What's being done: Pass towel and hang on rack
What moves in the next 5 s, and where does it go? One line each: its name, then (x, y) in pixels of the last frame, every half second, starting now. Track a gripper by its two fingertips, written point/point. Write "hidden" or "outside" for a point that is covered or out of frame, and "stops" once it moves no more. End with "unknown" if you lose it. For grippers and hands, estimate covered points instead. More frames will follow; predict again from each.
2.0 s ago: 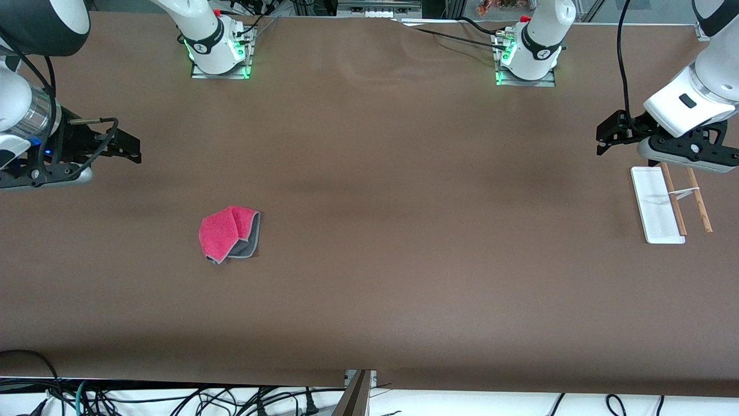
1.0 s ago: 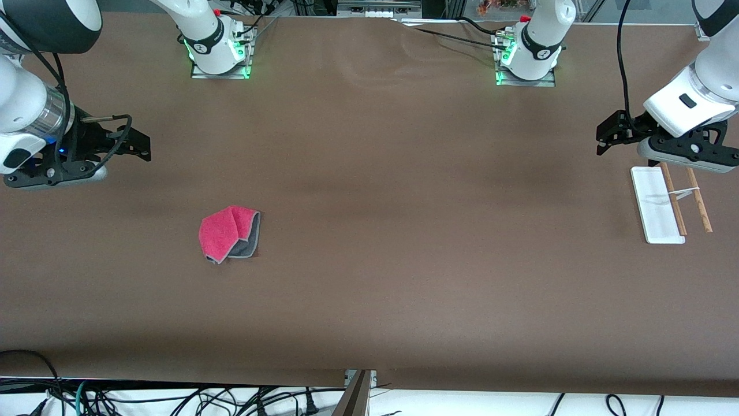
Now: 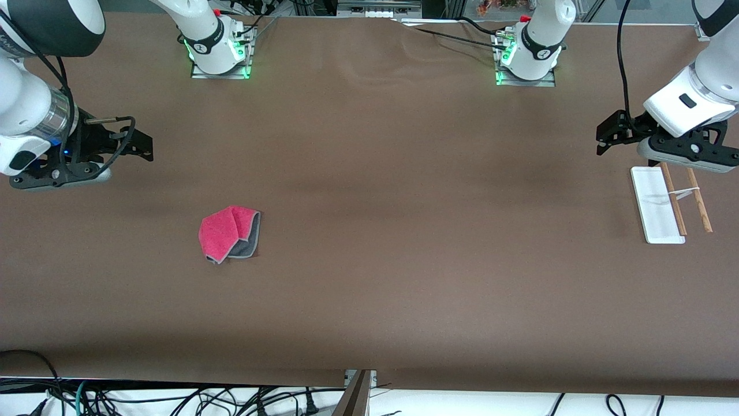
robot's right gripper: (103, 163)/(149, 157) (116, 168)/(159, 162) (151, 205)/(188, 193) (181, 240)/(211, 222) (191, 268)/(216, 248) (203, 276)/(226, 256) (210, 273)/(229, 256) (216, 267)/(232, 253) (219, 263)/(229, 254) (220, 260)/(225, 255) (222, 259)/(223, 258)

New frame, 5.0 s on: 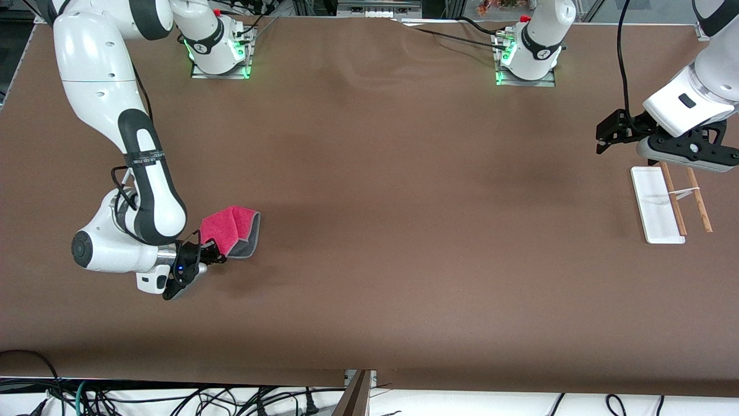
pink and grey towel: (230, 233) (230, 232) (239, 239) (271, 220) (316, 193) (362, 174) (410, 174) (435, 166) stops
robot's left gripper: (600, 150)/(647, 160) (600, 150)/(647, 160) (600, 150)/(647, 160) (600, 150)/(647, 160) (599, 148)/(645, 158) (563, 151)/(601, 164) (529, 137)/(551, 167) (502, 146)/(503, 184) (487, 161)/(480, 200) (478, 174)/(473, 213) (457, 171)/(451, 207)
robot's right gripper: (222, 258)/(223, 258) (228, 255)/(229, 254) (236, 232)/(237, 232) (260, 202)/(261, 202) (309, 175)/(309, 175) (376, 151)/(377, 151) (427, 148)/(427, 148) (458, 139)/(458, 139) stops

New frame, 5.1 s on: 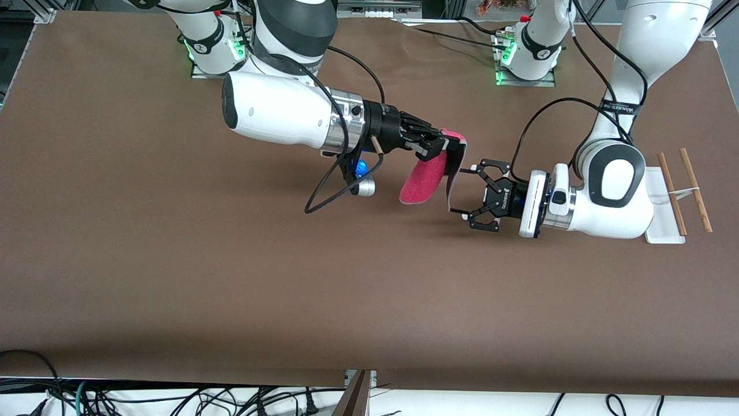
pink and grey towel: (434, 169) (434, 166) (433, 169) (433, 166) (433, 168) (440, 201) (472, 221) (538, 211) (629, 204) (677, 202) (687, 203)
robot's left gripper: (457, 172)/(451, 208) (457, 176)/(451, 212) (448, 174)/(442, 204) (444, 185)/(444, 188) (446, 186)/(446, 187) (450, 189)/(450, 189) (482, 196)/(482, 197) (575, 190)/(575, 191) (677, 182)/(677, 182) outside outside
robot's right gripper: (457, 143)/(457, 144) (457, 143)/(457, 144) (457, 143)/(457, 144) (457, 143)/(457, 144) (457, 144)/(457, 144) (445, 140)/(459, 156) (399, 160)/(420, 185) (318, 165)/(345, 183) (210, 151)/(241, 160) (129, 160)/(172, 160) (115, 157)/(158, 157)

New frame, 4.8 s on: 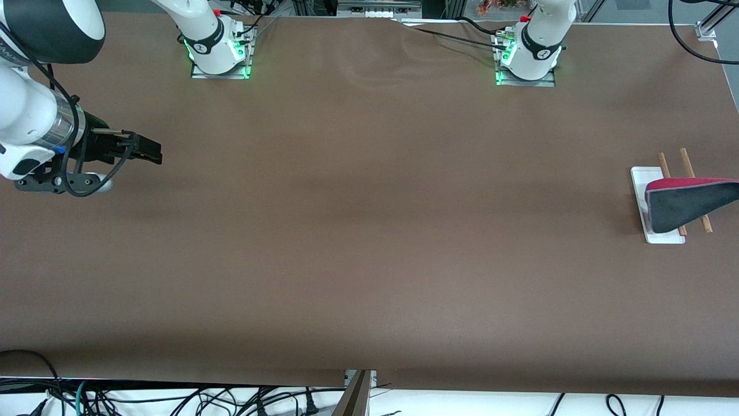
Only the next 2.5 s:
robot's left gripper: outside outside (736, 210)/outside outside (734, 173)/outside (656, 167)/(698, 189)
robot's right gripper: (114, 160)/(158, 160) (111, 156)/(153, 156) (110, 164)/(152, 164) (94, 172)/(135, 171) (109, 168)/(150, 170) (108, 169)/(149, 171)

